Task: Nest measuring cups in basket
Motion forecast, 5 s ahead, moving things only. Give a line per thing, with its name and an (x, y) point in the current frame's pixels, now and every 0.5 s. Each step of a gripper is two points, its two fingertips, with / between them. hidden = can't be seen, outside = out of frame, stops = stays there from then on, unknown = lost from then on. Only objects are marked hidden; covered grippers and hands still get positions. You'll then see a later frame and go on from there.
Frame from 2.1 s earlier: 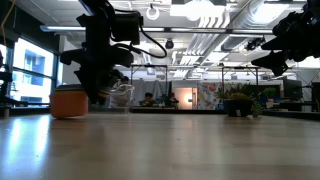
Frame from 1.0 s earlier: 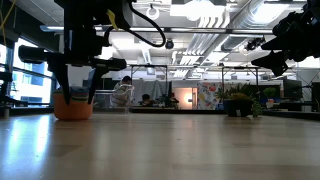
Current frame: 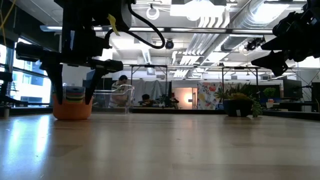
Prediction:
robot's left gripper: (86, 105)/(63, 104) (94, 95)/(68, 94) (100, 76)/(85, 72) (110, 59)/(120, 53) (95, 56)/(113, 54) (63, 49)/(88, 53) (60, 67)/(93, 73) (59, 88)/(92, 92) (61, 103)/(92, 106) (61, 110)/(92, 111) (61, 110)/(91, 111)

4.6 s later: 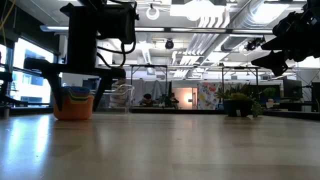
stack of colorful measuring cups: (74, 103) (75, 103) (77, 103) (79, 103) (87, 103) (97, 103) (109, 102) (110, 102) (110, 100) (111, 101) (112, 102)
robot's left gripper: (62, 111)/(93, 111) (62, 110)/(90, 111) (69, 111)/(84, 111) (67, 111)/(82, 112) (68, 110)/(80, 111) (74, 110)/(81, 111) (82, 109)/(84, 111) (85, 108)/(85, 110) (86, 102)/(85, 103) (89, 103)/(88, 104) (90, 108)/(90, 109)

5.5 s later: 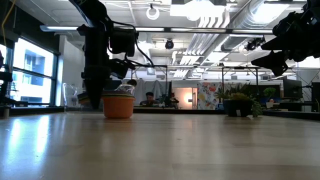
stack of colorful measuring cups: (113, 103) (114, 103) (115, 102) (116, 103) (117, 103) (118, 103) (119, 103) (119, 102) stops
robot's left gripper: (95, 109)/(96, 109) (95, 108)/(96, 108) (97, 104)/(98, 105) (97, 108)/(99, 108) (100, 105)/(102, 105) (100, 104)/(102, 106) (100, 105)/(102, 105) (100, 104)/(100, 105) (98, 98)/(99, 99) (99, 98)/(100, 99) (101, 96)/(102, 96)

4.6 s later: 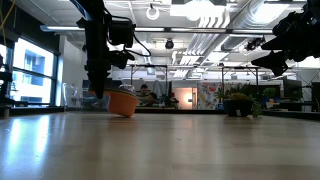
robot's left gripper: (100, 98)/(100, 98) (101, 96)/(101, 96) (99, 99)/(99, 99) (99, 102)/(101, 102) (105, 96)/(109, 94) (110, 86)/(120, 83) (114, 87)/(123, 82) (114, 90)/(127, 85) (114, 97)/(126, 94) (115, 101)/(127, 98) (114, 105)/(124, 103)

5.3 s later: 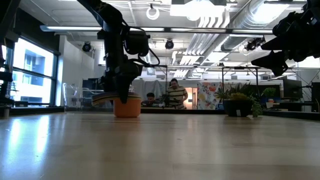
stack of colorful measuring cups: (122, 103) (127, 103) (133, 103) stops
robot's left gripper: (114, 105)/(124, 103) (115, 104)/(122, 104) (116, 104)/(120, 104) (116, 104)/(120, 104) (116, 104)/(119, 103) (117, 99)/(120, 98) (117, 99)/(120, 98) (116, 99)/(120, 98) (117, 96)/(121, 94) (114, 71)/(121, 65) (115, 51)/(121, 41)

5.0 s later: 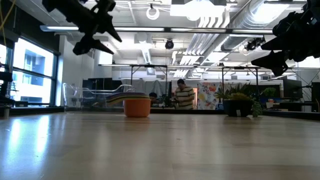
robot's left gripper: (115, 51)/(121, 41) (113, 62)/(120, 51) (102, 74)/(110, 66) (99, 89)/(109, 83) (111, 85)/(119, 78) (112, 80)/(121, 73) (107, 82)/(116, 74) (115, 80)/(124, 75) (117, 84)/(127, 80) (112, 88)/(126, 84) (111, 96)/(127, 94)

